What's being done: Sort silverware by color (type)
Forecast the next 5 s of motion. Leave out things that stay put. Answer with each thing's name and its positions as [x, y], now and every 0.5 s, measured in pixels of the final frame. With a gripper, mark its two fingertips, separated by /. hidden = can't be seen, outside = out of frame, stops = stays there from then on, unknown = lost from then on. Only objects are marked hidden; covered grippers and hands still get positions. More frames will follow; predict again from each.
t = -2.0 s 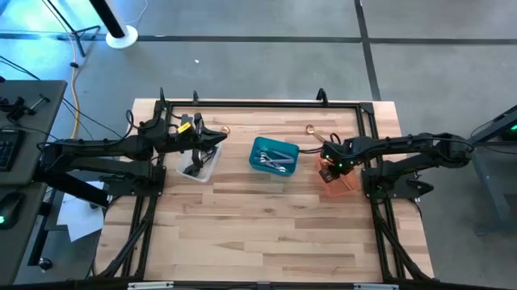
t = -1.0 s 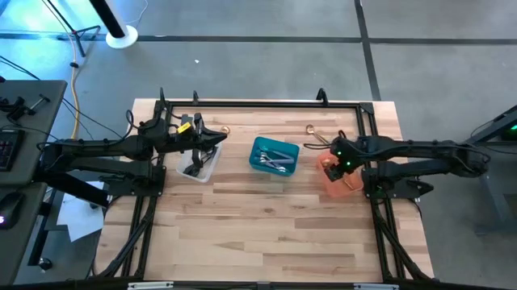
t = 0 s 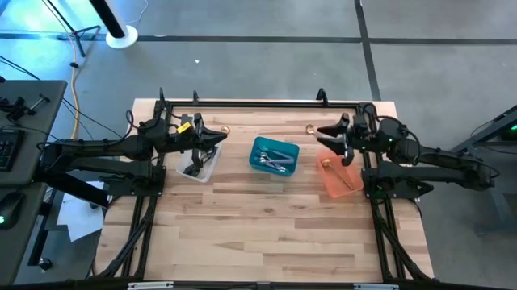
robot's right gripper: [317, 137]/[317, 129] [309, 144]/[309, 135] [283, 149]/[283, 139] [274, 143]/[274, 141] [274, 142]/[274, 142] [274, 142]/[274, 142] [274, 143]/[274, 143] [274, 143]/[274, 143] [274, 143]/[274, 143] [274, 143]/[274, 143] [293, 122]/[293, 122]

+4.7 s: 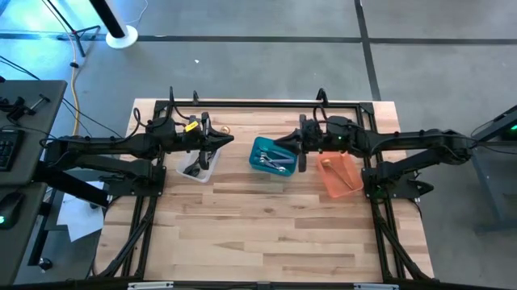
robot's right gripper: [274, 142]/[274, 142] [307, 123]/[307, 123] [319, 130]/[319, 130] [316, 137]/[321, 134] [312, 136]/[318, 134] [311, 138]/[316, 136] [311, 138]/[316, 135] [312, 139]/[316, 136] [314, 142]/[319, 140] stops

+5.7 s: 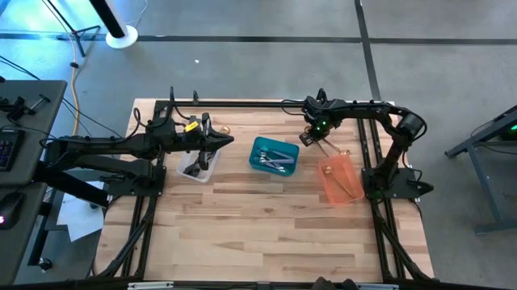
gold spoon: [317, 141] [317, 134] [309, 126] [292, 137] [283, 143] [283, 143] [288, 147] [317, 161] [323, 163] [330, 165] [336, 174]
robot's left gripper: [234, 139]/[234, 139] [234, 138]/[234, 138] [227, 133]/[227, 133] [229, 133]/[229, 133] stops
robot's right gripper: [315, 141]/[315, 141] [314, 131]/[314, 131] [307, 122]/[307, 122] [284, 124]/[284, 124] [281, 142]/[281, 142] [281, 141]/[281, 141] [289, 144]/[289, 144] [314, 160]/[314, 160] [315, 161]/[315, 161] [322, 162]/[322, 162] [339, 171]/[339, 171]

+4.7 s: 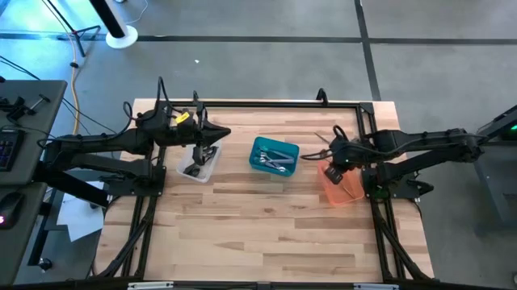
gold spoon: [333, 166] [338, 179] [341, 180] [339, 181] [338, 181] [338, 180] [340, 181] [343, 181] stops
robot's right gripper: [331, 164]/[331, 164] [339, 177]/[339, 177] [337, 174]/[337, 174] [337, 174]/[337, 174] [331, 176]/[331, 176] [331, 177]/[331, 176] [330, 178]/[332, 176] [335, 182]/[340, 177] [337, 162]/[342, 155] [317, 125]/[320, 118] [296, 131]/[297, 121]

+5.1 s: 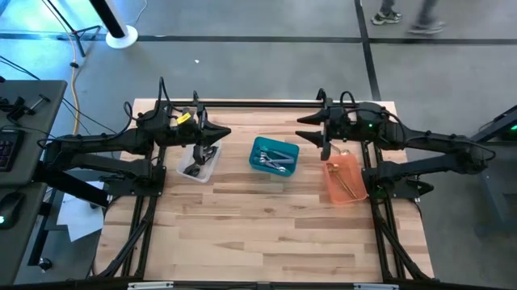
robot's left gripper: [231, 130]/[231, 130] [231, 130]/[231, 130] [231, 130]/[231, 130] [231, 130]/[231, 130] [231, 130]/[231, 130] [231, 130]/[231, 130] [231, 130]/[231, 130] [231, 131]/[231, 131] [233, 116]/[235, 118] [217, 120]/[224, 123] [216, 119]/[223, 124]
robot's right gripper: [296, 131]/[297, 121] [296, 129]/[297, 125] [296, 130]/[296, 130] [296, 130]/[296, 130] [296, 130]/[296, 130] [296, 131]/[296, 131] stops

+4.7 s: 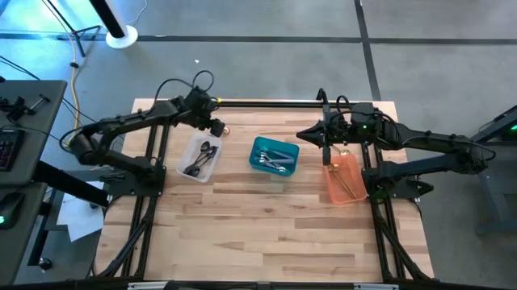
gold spoon: [218, 136] hidden hidden hidden [218, 136] [221, 128] [225, 113] [229, 99] [232, 106] [231, 127] [229, 146]
robot's left gripper: [216, 125]/[222, 129] [218, 124]/[224, 128] [215, 128]/[221, 134] [216, 130]/[221, 136] [217, 130]/[219, 133] [218, 131]/[218, 132] [222, 124]/[222, 124] [232, 96]/[232, 96] [236, 104]/[236, 104] [232, 141]/[232, 141] [231, 143]/[231, 143]

